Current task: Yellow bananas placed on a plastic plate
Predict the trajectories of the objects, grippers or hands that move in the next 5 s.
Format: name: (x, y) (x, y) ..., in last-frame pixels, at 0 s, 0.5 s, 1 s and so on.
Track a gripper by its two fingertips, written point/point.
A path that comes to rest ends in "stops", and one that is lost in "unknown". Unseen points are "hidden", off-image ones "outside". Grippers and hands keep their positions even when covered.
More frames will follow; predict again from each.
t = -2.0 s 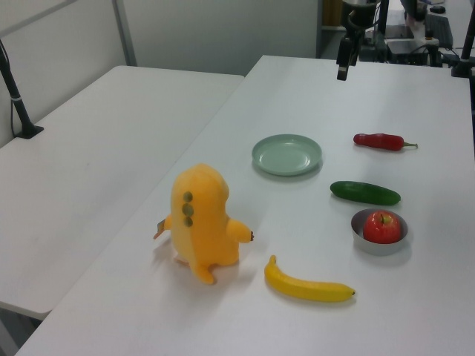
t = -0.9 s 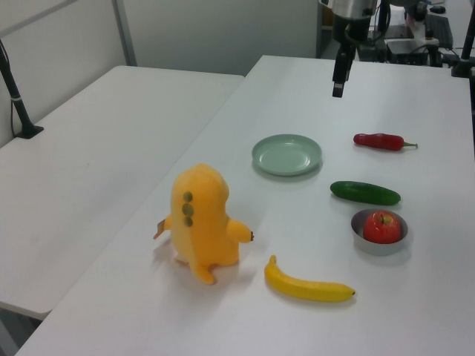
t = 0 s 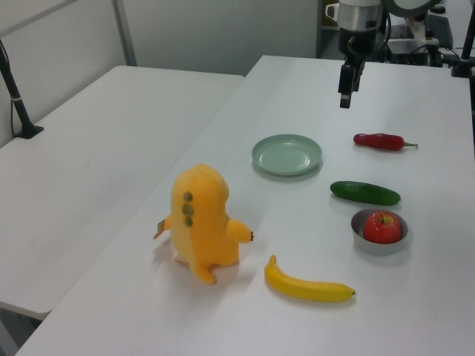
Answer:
gripper: (353, 92)/(345, 108) (358, 96)/(349, 111) (359, 97)/(350, 113) (354, 104)/(340, 119) (342, 132)/(322, 148) (328, 164)/(308, 180) (319, 196)/(299, 214) (318, 241)/(300, 264) (316, 257)/(300, 284) (311, 272)/(297, 301) (303, 286)/(298, 296)

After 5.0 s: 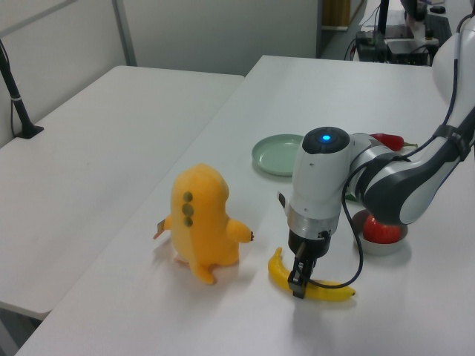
yellow banana: (306, 284) (295, 265) (286, 226) (279, 195) (273, 163) (276, 146) (277, 156) stops
gripper: (302, 287)/(298, 296) (294, 275)/(290, 283) (281, 228)/(276, 235) (276, 195)/(271, 201) (268, 161)/(262, 165) (272, 146)/(266, 150) (279, 144)/(265, 153) (292, 131)/(271, 146) (321, 105)/(301, 121) (331, 94)/(315, 110) (338, 89)/(323, 104)

